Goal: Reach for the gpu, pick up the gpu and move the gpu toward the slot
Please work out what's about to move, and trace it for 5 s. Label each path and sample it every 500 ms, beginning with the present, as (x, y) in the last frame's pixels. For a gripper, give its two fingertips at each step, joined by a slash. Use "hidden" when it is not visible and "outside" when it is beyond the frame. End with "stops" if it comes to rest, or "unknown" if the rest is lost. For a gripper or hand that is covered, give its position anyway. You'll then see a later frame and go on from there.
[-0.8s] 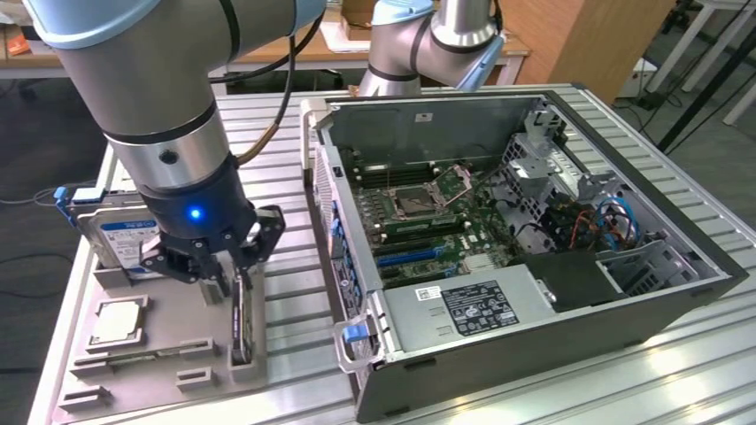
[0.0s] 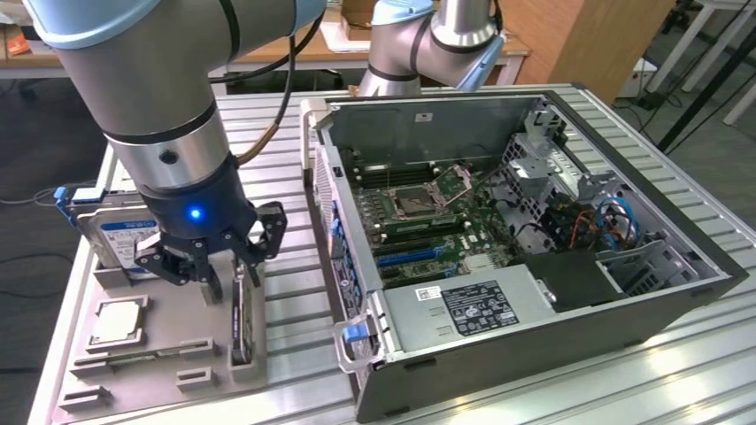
gripper: (251, 272)/(217, 282) (252, 273)/(217, 283) (252, 274)/(218, 284) (252, 275)/(219, 286) (253, 278)/(219, 288) (252, 280)/(219, 290) (253, 281)/(219, 292) (253, 283)/(220, 294) stops

